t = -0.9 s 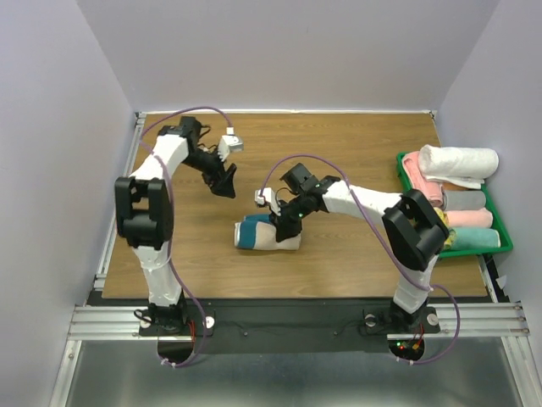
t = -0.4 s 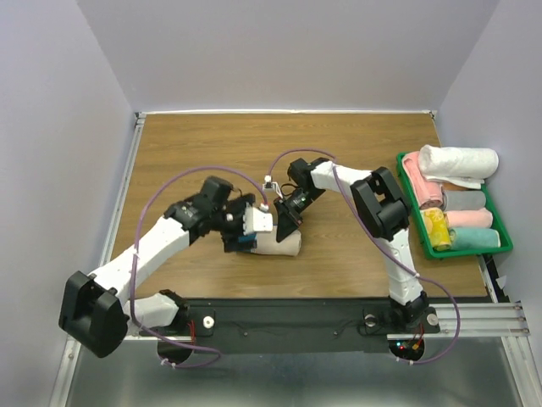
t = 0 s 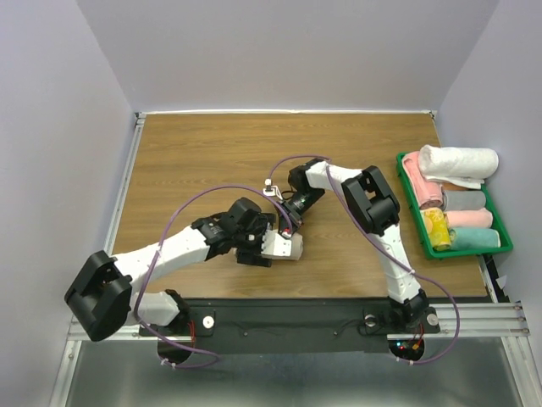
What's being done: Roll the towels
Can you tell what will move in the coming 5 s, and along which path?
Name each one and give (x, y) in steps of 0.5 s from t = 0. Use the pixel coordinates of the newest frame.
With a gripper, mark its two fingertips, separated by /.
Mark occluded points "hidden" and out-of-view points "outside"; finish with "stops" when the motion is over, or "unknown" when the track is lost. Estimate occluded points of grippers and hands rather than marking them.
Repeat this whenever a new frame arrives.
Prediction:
blue and beige towel: (271, 245) (272, 243) (274, 236) (274, 238) (273, 242) (272, 245) (273, 248) (281, 250) (307, 230) (357, 203) (425, 191)
robot's left gripper: (263, 226)/(259, 254) (267, 239)/(266, 247) (269, 235)/(268, 242) (268, 233)/(268, 237) (267, 242)/(267, 245) (265, 244)/(266, 246) (264, 244)/(264, 248) (247, 235)/(248, 245) (233, 209)/(238, 223) (245, 205)/(250, 222) (255, 206)/(259, 224)
robot's right gripper: (280, 247)/(280, 246) (284, 240)/(286, 239) (329, 187)/(338, 171) (310, 229)/(318, 205) (281, 257)/(282, 227) (280, 259)/(280, 229) (278, 249)/(278, 237) (284, 250)/(285, 238) (312, 239)/(314, 227) (366, 197)/(371, 184) (423, 187)/(429, 175)

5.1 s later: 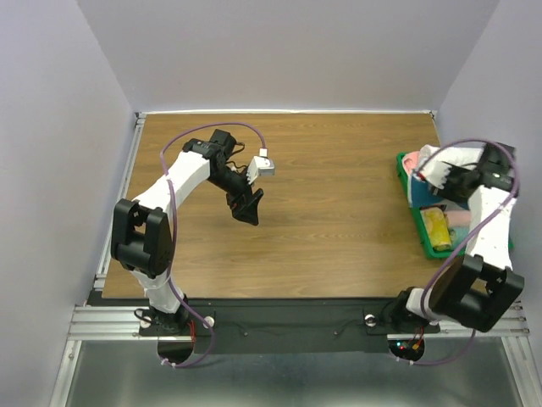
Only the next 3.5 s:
blue and beige towel: (443, 188) (472, 195) (469, 195) stops
robot's left gripper: (254, 205)/(259, 224) (254, 206)/(258, 224) (254, 207)/(259, 225) (255, 211)/(260, 227) (255, 210)/(260, 226) (255, 208)/(259, 226) (249, 195)/(256, 214) (213, 160)/(232, 175)
robot's right gripper: (450, 191)/(454, 179) (480, 201)/(485, 189) (474, 203)/(479, 191) (470, 204)/(475, 193) (467, 208)/(477, 185) (470, 204)/(482, 176) (424, 182)/(429, 150) (331, 141)/(349, 116)

